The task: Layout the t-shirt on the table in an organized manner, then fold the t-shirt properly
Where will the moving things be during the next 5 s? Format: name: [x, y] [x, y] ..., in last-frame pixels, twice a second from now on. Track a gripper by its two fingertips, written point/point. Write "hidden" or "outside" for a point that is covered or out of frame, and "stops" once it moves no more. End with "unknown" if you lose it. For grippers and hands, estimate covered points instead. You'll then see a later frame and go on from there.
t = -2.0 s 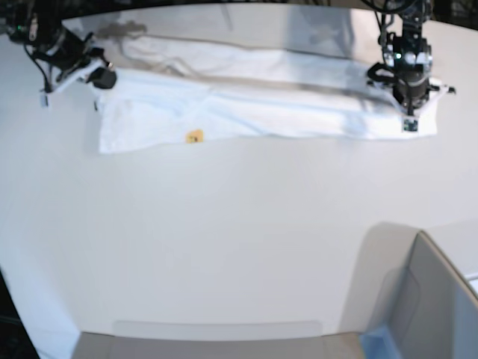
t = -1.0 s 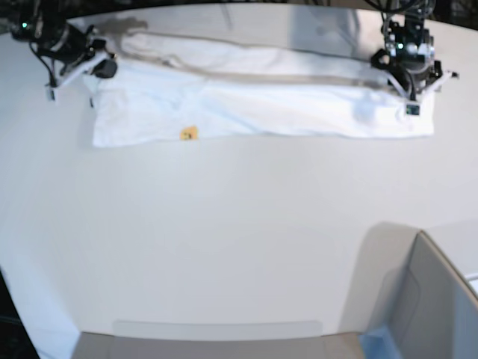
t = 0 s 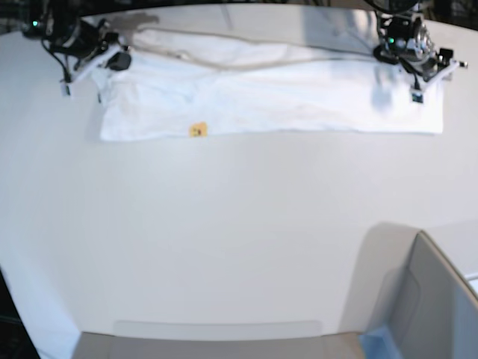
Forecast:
robot's left gripper: [437, 71]/[420, 67] [447, 76]/[428, 71] [453, 70]/[435, 63] [452, 71]/[434, 64] [448, 69]/[429, 63] [457, 69]/[438, 63] [451, 64]/[432, 59] [459, 61]/[440, 56] outside/[464, 87] outside/[465, 116] outside/[468, 117]
robot's right gripper: [123, 68]/[122, 68] [123, 68]/[122, 68] [123, 60]/[123, 60] [141, 53]/[132, 50] [151, 57]/[144, 54] [167, 79]/[158, 78] [195, 69]/[182, 71] [193, 64]/[181, 66] stops

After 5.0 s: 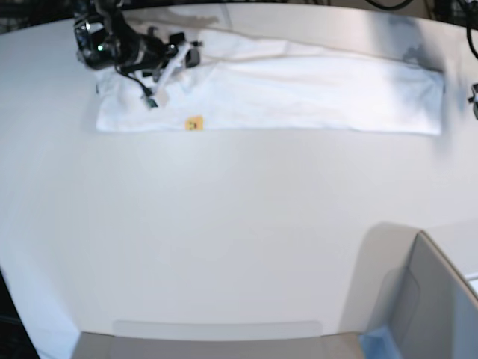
white t-shirt: [252, 83] [252, 83] [252, 82] [252, 82] [252, 84] [258, 83] [256, 83] [253, 84] [261, 89] stops
robot's left gripper: outside/[468, 117] [457, 112]/[443, 110] [442, 98]/[427, 94] [437, 98]/[423, 95] [421, 98]/[419, 98] [442, 106]/[441, 106] [435, 111]/[433, 110] [412, 105]/[411, 104] [391, 101]/[389, 100] [358, 105]/[356, 104] [327, 113]/[326, 112]
robot's right gripper: [192, 63]/[180, 64] [193, 63]/[180, 65] [192, 63]/[180, 65] [193, 63]/[180, 65] [193, 64]/[180, 65] [194, 63]/[182, 64] [195, 65]/[183, 66] [195, 65]/[182, 66] [223, 69]/[211, 71] [246, 75]/[235, 77] [250, 74]/[238, 77]

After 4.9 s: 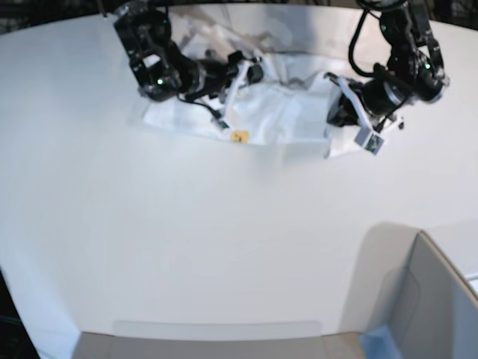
white t-shirt: [262, 92] [257, 90] [257, 90] [258, 90] [258, 91] [252, 91] [246, 93] [246, 97] [254, 116] [255, 123] [255, 123]
robot's left gripper: [331, 114]/[329, 113] [321, 96]/[320, 95] [310, 92]/[309, 91] [307, 102]/[305, 100] [325, 109]/[314, 102] [365, 101]/[354, 96] [350, 109]/[341, 105] [350, 116]/[340, 112] [364, 123]/[355, 121] stops
robot's right gripper: [250, 74]/[238, 77] [250, 74]/[238, 77] [250, 74]/[238, 77] [249, 74]/[238, 77] [249, 74]/[238, 77] [248, 74]/[237, 77] [212, 69]/[200, 74] [189, 79]/[178, 80] [172, 115]/[161, 113] [186, 166]/[173, 167] [130, 128]/[121, 127]

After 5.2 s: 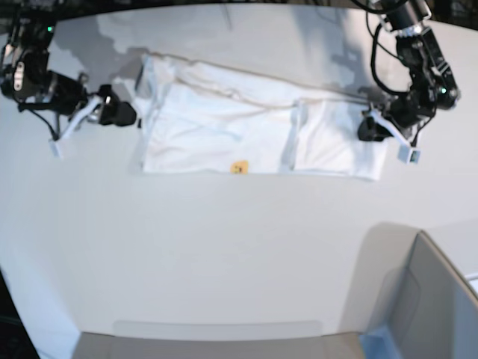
white t-shirt: [255, 123] [255, 123] [257, 125] [260, 127] [243, 140] [234, 144] [239, 146] [265, 149] [280, 148] [294, 142] [305, 134]
robot's left gripper: [367, 122]/[357, 120] [364, 121]/[354, 120] [363, 121]/[354, 119] [363, 119]/[354, 117] [350, 115]/[341, 113] [359, 123]/[348, 119] [402, 128]/[391, 127] [421, 115]/[410, 114] [421, 105]/[410, 104] [420, 107]/[409, 107] [399, 104]/[388, 102]
robot's right gripper: [130, 123]/[117, 120] [141, 132]/[128, 125] [175, 127]/[160, 121] [184, 123]/[182, 121] [146, 153]/[143, 152] [124, 164]/[121, 163] [175, 159]/[171, 160] [242, 168]/[238, 170] [285, 157]/[281, 160] [306, 150]/[303, 153] [326, 135]/[324, 138]

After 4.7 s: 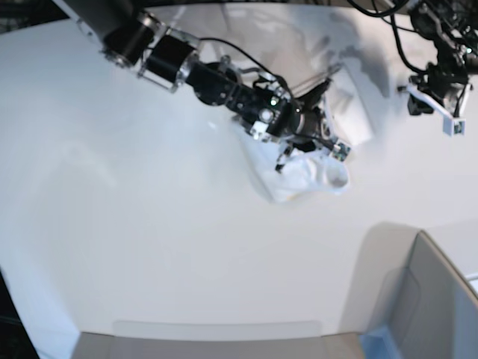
white t-shirt: [301, 136] [308, 132] [310, 129] [312, 126] stops
robot's left gripper: [420, 108]/[409, 107] [399, 85]/[388, 82] [369, 85]/[358, 81] [369, 89]/[358, 85] [375, 89]/[365, 85] [417, 75]/[407, 75] [414, 107]/[402, 105] [373, 119]/[361, 114] [332, 114]/[321, 106] [383, 88]/[371, 83] [367, 130]/[355, 125]
robot's right gripper: [319, 138]/[316, 141] [321, 134]/[318, 137] [327, 121]/[325, 125] [338, 120]/[335, 126] [365, 110]/[355, 131] [318, 134]/[302, 150] [295, 132]/[278, 146] [296, 159]/[277, 167] [273, 170]/[254, 175] [265, 168]/[245, 174] [266, 168]/[247, 173]

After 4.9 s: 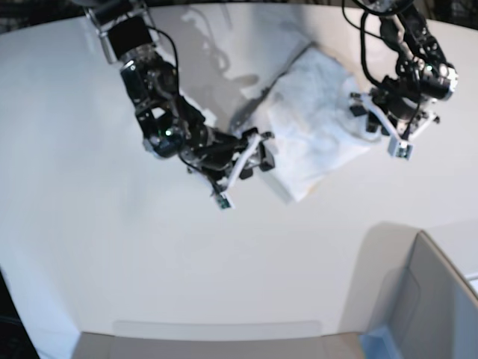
white t-shirt: [310, 123] [315, 122] [319, 122] [325, 116] [330, 110] [335, 109] [337, 112] [339, 114] [343, 119] [342, 124] [341, 133]
robot's left gripper: [385, 126]/[372, 122] [362, 118]/[351, 114] [374, 136]/[361, 132] [330, 91]/[329, 91] [328, 82]/[328, 82] [370, 134]/[370, 134] [403, 148]/[403, 148] [386, 81]/[385, 81] [381, 121]/[381, 120] [426, 163]/[425, 163] [336, 106]/[336, 106]
robot's right gripper: [266, 168]/[247, 174] [265, 168]/[246, 173] [308, 165]/[293, 176] [292, 193]/[292, 193] [283, 154]/[283, 154] [297, 80]/[297, 80] [319, 94]/[319, 94] [287, 149]/[287, 149] [288, 92]/[288, 92] [282, 118]/[282, 118] [236, 142]/[236, 142]

